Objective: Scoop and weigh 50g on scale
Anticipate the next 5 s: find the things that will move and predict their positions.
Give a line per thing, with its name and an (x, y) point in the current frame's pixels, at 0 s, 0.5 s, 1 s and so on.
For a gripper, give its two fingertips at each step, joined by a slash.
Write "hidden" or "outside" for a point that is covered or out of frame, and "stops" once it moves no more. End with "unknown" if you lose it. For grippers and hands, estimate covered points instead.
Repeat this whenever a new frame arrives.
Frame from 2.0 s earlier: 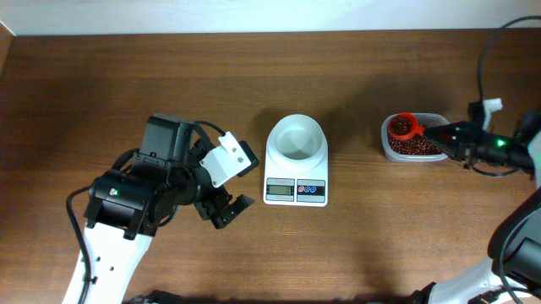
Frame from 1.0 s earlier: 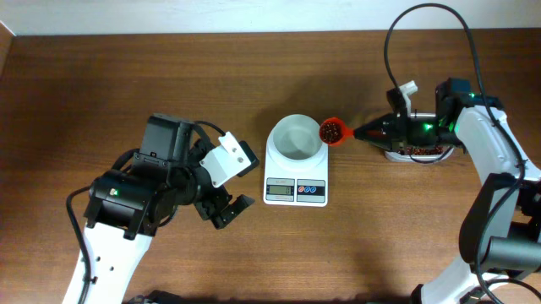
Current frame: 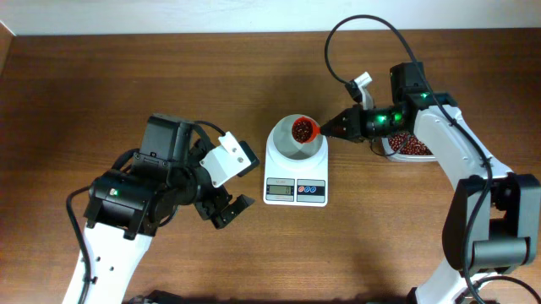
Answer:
red measuring scoop: (318, 130) (317, 131) (310, 135) (313, 132) (316, 129) (318, 128) (321, 126) (322, 126) (321, 127) (325, 128) (343, 132)
robot's right gripper: (322, 130)/(322, 130) (319, 132)/(319, 132) (310, 136)/(311, 136) (315, 134)/(315, 134) (320, 130)/(320, 129) (318, 129)/(318, 129) (324, 127)/(324, 127) (325, 128)/(325, 128) (323, 128)/(323, 127) (320, 130)/(320, 130) (332, 116)/(332, 116)

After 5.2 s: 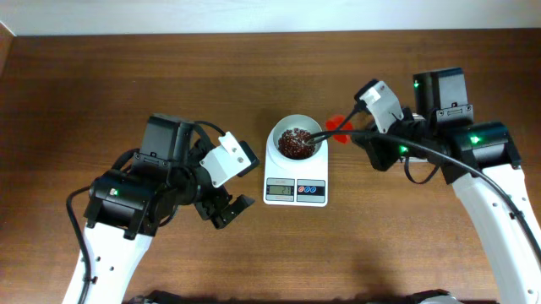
red measuring scoop: (350, 133) (407, 134) (422, 139) (439, 138) (431, 143) (418, 141) (431, 140) (440, 139) (440, 135) (413, 123) (366, 120)
robot's right gripper: (355, 138)/(355, 138) (409, 136)/(409, 136) (423, 141)/(423, 141) (438, 135)/(438, 135) (426, 142)/(426, 142) (412, 142)/(413, 142) (430, 140)/(430, 140) (440, 141)/(440, 142) (442, 136)/(442, 136) (427, 123)/(427, 123) (366, 116)/(366, 116)

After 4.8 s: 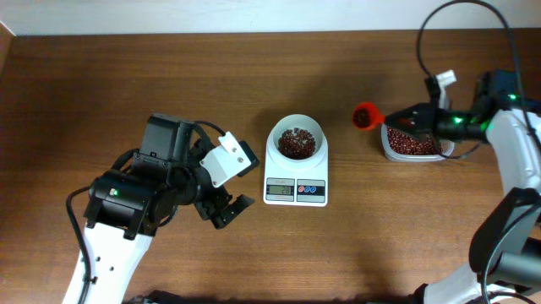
red measuring scoop: (381, 119) (342, 122) (322, 124) (326, 127) (323, 129) (318, 130) (313, 133) (312, 133) (314, 131) (316, 128) (325, 129)
robot's right gripper: (386, 120)/(386, 120) (341, 116)/(341, 116) (328, 125)/(328, 125) (328, 128)/(328, 128) (328, 130)/(328, 130) (316, 134)/(316, 134) (316, 132)/(316, 132) (316, 132)/(316, 132) (318, 131)/(319, 130) (320, 131)/(320, 131) (335, 129)/(335, 129)

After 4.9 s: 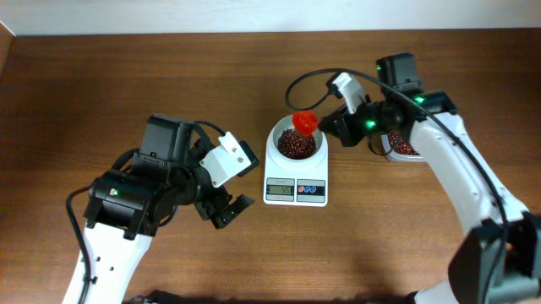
red measuring scoop: (318, 125) (351, 143) (403, 140) (438, 136) (427, 136) (423, 134) (424, 131) (423, 123) (376, 122) (330, 122) (320, 122)
robot's right gripper: (323, 125)/(323, 125) (355, 145)/(355, 145) (413, 138)/(413, 138) (434, 140)/(434, 140) (423, 136)/(423, 136) (414, 135)/(415, 135) (436, 134)/(436, 135) (425, 125)/(425, 125) (352, 126)/(352, 126) (327, 121)/(327, 121) (319, 127)/(319, 127)

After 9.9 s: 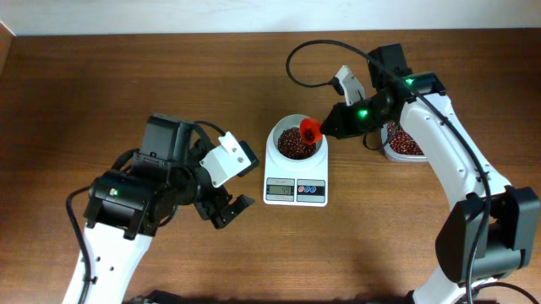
red measuring scoop: (322, 129) (320, 128) (316, 122) (327, 100) (410, 120) (445, 127) (445, 135) (431, 187) (377, 207) (376, 209) (385, 205)
robot's right gripper: (322, 129)/(322, 129) (321, 128)/(321, 128) (316, 121)/(316, 121) (331, 100)/(331, 100) (418, 122)/(418, 122) (438, 122)/(439, 122) (450, 115)/(450, 115) (414, 191)/(415, 191) (379, 210)/(379, 210) (379, 216)/(383, 220) (394, 211)/(396, 214)

